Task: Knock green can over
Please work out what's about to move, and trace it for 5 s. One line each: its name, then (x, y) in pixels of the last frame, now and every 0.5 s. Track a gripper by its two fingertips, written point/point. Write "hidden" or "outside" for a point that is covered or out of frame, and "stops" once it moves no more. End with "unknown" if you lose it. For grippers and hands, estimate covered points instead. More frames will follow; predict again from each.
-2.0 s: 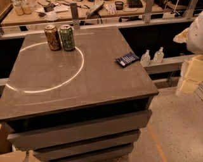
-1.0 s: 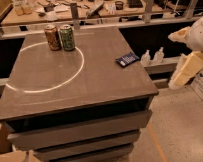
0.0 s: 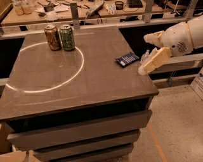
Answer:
robot gripper: (140, 72)/(144, 38) (129, 67)/(140, 35) (114, 60)/(127, 30) (101, 56)/(113, 28) (90, 53)/(103, 27) (80, 50)/(95, 28) (71, 49)/(88, 29) (66, 48)/(85, 29) (63, 47)/(80, 29) (62, 44)/(72, 33) (65, 42)/(71, 33)

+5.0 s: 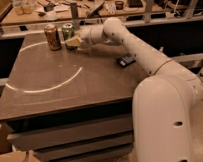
green can: (69, 36) (76, 30) (85, 26) (82, 30) (79, 36) (77, 42) (79, 46) (77, 48) (72, 49) (69, 54) (70, 61)
robot gripper: (65, 42)/(71, 33) (73, 38)/(78, 27) (84, 36)/(88, 20) (81, 40)/(84, 22) (81, 45)/(78, 28) (83, 51)/(73, 34) (86, 53)/(72, 39) (84, 54)/(70, 40) (81, 54)/(65, 44) (79, 57)/(62, 50) (80, 63)/(63, 57)

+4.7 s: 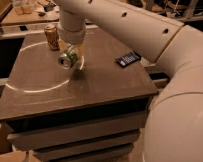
green can: (69, 57) (71, 64) (76, 65) (84, 66) (93, 67) (105, 68) (111, 69) (113, 70) stops
robot gripper: (79, 59)/(62, 53) (80, 65)/(63, 59) (90, 66)/(62, 52) (101, 61)/(62, 35) (107, 48)/(69, 9) (112, 47)/(84, 0) (119, 54)/(94, 10) (125, 63)/(99, 23) (127, 65)/(103, 24) (130, 65)/(109, 22) (134, 64)/(118, 17)

